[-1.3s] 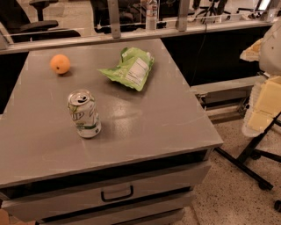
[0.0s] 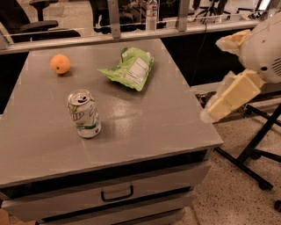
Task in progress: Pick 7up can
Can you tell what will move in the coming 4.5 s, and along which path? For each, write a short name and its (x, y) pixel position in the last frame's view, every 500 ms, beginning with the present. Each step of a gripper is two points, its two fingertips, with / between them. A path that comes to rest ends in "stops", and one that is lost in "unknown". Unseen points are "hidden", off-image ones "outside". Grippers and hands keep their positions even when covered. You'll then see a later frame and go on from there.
7up soda can: (85, 114) (85, 114) (85, 114) (85, 114) (85, 114) (85, 114) (85, 114) (84, 113) (89, 105) (94, 97)
robot gripper with yellow fingers: (205, 117)/(219, 43) (195, 112)/(212, 39) (181, 115)/(205, 45) (147, 121)/(177, 58) (119, 127)/(151, 67) (94, 133)/(127, 75) (75, 137)/(109, 80) (67, 126)/(91, 89) (70, 110)/(89, 85) (76, 99)/(94, 78)

